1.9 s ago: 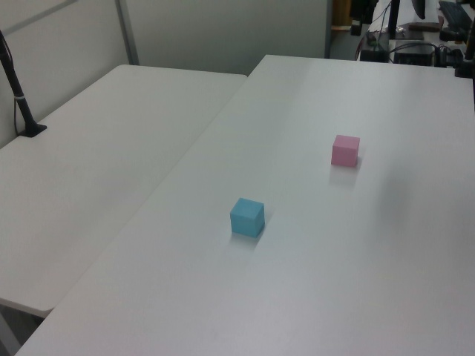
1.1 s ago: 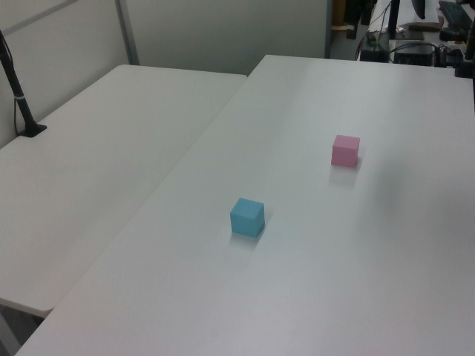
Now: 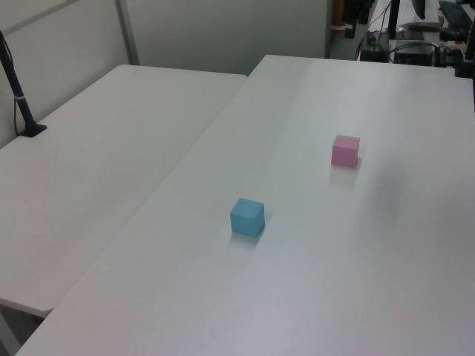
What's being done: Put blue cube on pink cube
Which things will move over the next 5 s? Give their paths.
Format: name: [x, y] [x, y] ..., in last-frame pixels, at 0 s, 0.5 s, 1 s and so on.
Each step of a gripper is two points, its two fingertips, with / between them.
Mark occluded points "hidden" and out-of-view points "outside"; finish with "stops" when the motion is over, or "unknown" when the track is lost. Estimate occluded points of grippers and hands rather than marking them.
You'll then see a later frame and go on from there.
gripper: [363, 25]/[350, 39] [362, 26]/[349, 40] [361, 28]/[348, 42] [358, 33]/[347, 47] [359, 37]/[348, 51] [344, 70]/[336, 85] [307, 119]/[297, 135] [282, 153]/[268, 172] [263, 181]/[246, 202] [252, 199]/[234, 221] [252, 192]/[234, 214]

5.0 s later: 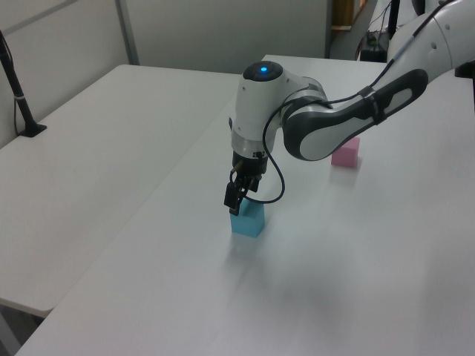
blue cube: [247, 217] [247, 217] [247, 218] [251, 216] [266, 184] [301, 138] [316, 118] [338, 111] [349, 118] stops
gripper: [252, 192]/[234, 214] [253, 199]/[236, 222] [256, 204]/[241, 227] [256, 210]/[245, 225] [271, 179]/[262, 194] [305, 131]/[298, 145] [321, 111]/[315, 124] [342, 106]/[336, 118] [353, 113]/[348, 125] [356, 110]/[352, 122] [351, 114]/[347, 126]

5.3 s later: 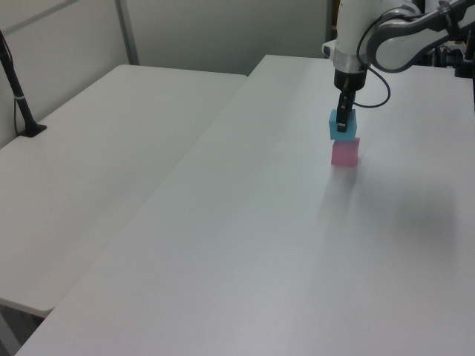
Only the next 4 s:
blue cube: [343, 125] [345, 125] [347, 125] [348, 127] [348, 130] stops
gripper: [346, 119]/[342, 131] [347, 119]/[343, 131] [351, 120]/[348, 132] [351, 121]/[348, 133] [352, 117]/[348, 134] [358, 108]/[352, 127] [361, 54]/[350, 69] [370, 22]/[356, 33] [371, 19]/[360, 31]

